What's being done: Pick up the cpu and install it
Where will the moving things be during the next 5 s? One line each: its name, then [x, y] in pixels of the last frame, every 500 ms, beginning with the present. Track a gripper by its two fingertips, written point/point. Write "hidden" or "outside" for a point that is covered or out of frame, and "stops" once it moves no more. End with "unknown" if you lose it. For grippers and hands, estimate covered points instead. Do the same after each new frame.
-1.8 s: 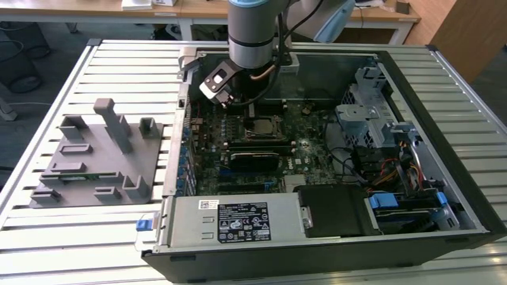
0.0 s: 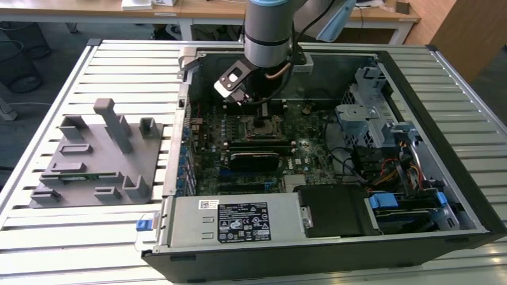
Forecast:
gripper: [257, 128]/[257, 128] [260, 128]/[260, 128] [260, 128]/[260, 128] [261, 128]/[261, 128] [261, 127]/[261, 127] [261, 127]/[261, 126] [261, 126]/[261, 126] [261, 126]/[261, 125] [261, 124]/[261, 123] [261, 120]/[261, 120] [262, 117]/[262, 116]

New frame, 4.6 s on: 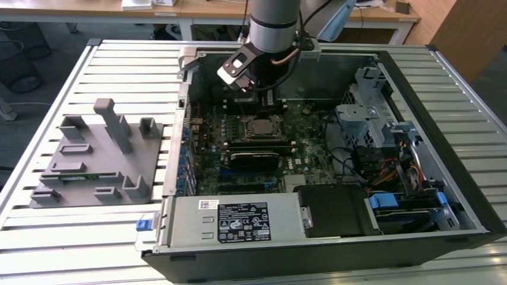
gripper: [262, 120]/[261, 119] [262, 116]/[262, 116] [262, 112]/[262, 111] [263, 106]/[263, 106] stops

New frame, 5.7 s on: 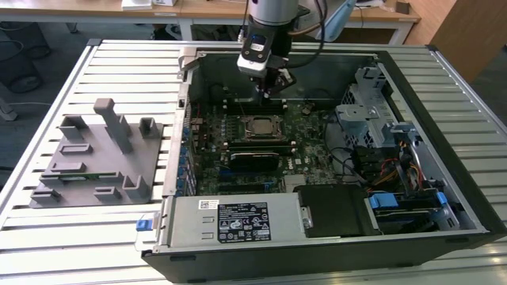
gripper: [263, 108]/[263, 108] [263, 108]/[263, 108] [264, 108]/[263, 108] [264, 108]/[264, 108] [264, 108]/[264, 108] [264, 108]/[264, 108] [262, 108]/[262, 108] [253, 109]/[253, 109] [244, 109]/[243, 109] stops

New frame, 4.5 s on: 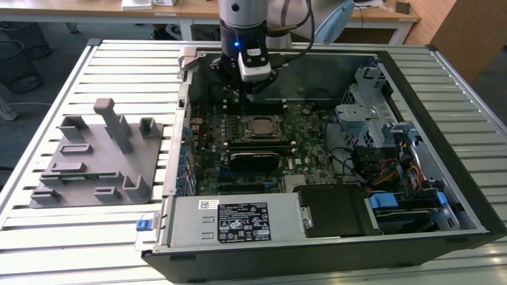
gripper: [244, 109]/[243, 109] [244, 109]/[244, 109] [244, 109]/[244, 109] [244, 110]/[244, 110] [243, 110]/[243, 110] [236, 110]/[236, 110] [233, 107]/[233, 107] [231, 106]/[231, 106] [230, 103]/[230, 104] [233, 102]/[233, 102] [236, 102]/[236, 102]

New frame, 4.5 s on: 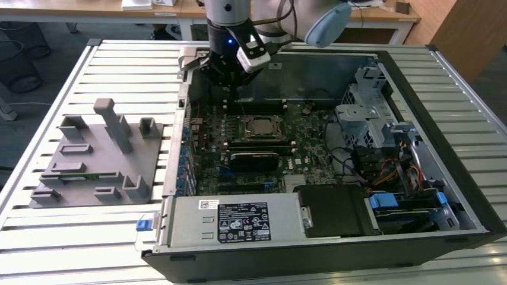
thin metal socket lever: [241, 105] [243, 105] [245, 105] [247, 105] [251, 106] [255, 108] stops
gripper: [233, 102]/[233, 102] [236, 102]/[236, 102] [239, 102]/[239, 102] [242, 102]/[242, 102] [244, 102]/[244, 102] [244, 101]/[244, 101] [245, 101]/[244, 101] [248, 102]/[247, 102] [249, 103]/[249, 103] [252, 104]/[252, 104] [254, 106]/[254, 106]

